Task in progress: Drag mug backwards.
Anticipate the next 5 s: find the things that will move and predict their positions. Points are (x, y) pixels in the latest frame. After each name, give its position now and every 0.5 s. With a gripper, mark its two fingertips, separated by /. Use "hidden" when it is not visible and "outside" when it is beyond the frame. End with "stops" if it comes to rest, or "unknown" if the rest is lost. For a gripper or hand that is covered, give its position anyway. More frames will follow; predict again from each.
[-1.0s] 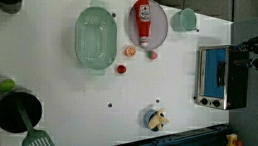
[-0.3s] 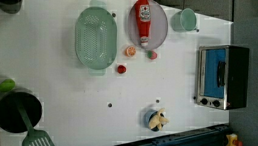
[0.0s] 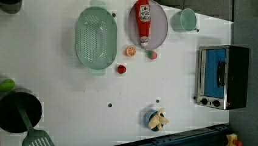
light green mug: (184, 20) (184, 20) (184, 20) (184, 20) (184, 20) (182, 22) (180, 27) (180, 34) (179, 51) (178, 67) (178, 75)
black robot gripper: outside (214, 29)/(219, 48) (199, 29)/(204, 46) (199, 22)/(200, 40) (185, 23)/(183, 40) (180, 27)/(173, 42) (180, 34)/(176, 41) (181, 43)/(178, 48) (179, 60)/(177, 65) (177, 76)/(177, 80) (177, 84)/(178, 89)

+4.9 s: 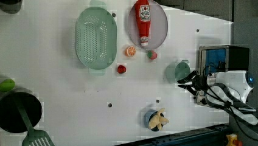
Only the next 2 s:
light green mug: (178, 73) (178, 84) (178, 86) stops
black robot gripper: (177, 81)/(178, 86) (177, 92)/(177, 97) (180, 89)/(183, 102) (201, 74)/(205, 93) (224, 58)/(227, 79)

